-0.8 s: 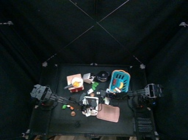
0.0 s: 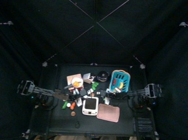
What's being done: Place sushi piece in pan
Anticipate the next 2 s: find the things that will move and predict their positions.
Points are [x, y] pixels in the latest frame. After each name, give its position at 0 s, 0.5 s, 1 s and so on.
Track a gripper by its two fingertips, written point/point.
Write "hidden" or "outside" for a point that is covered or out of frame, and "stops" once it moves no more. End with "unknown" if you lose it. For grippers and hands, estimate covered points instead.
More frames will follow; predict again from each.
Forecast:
left gripper: [78, 106]/[82, 105] [75, 95]/[78, 92] [73, 87]/[75, 85] stops

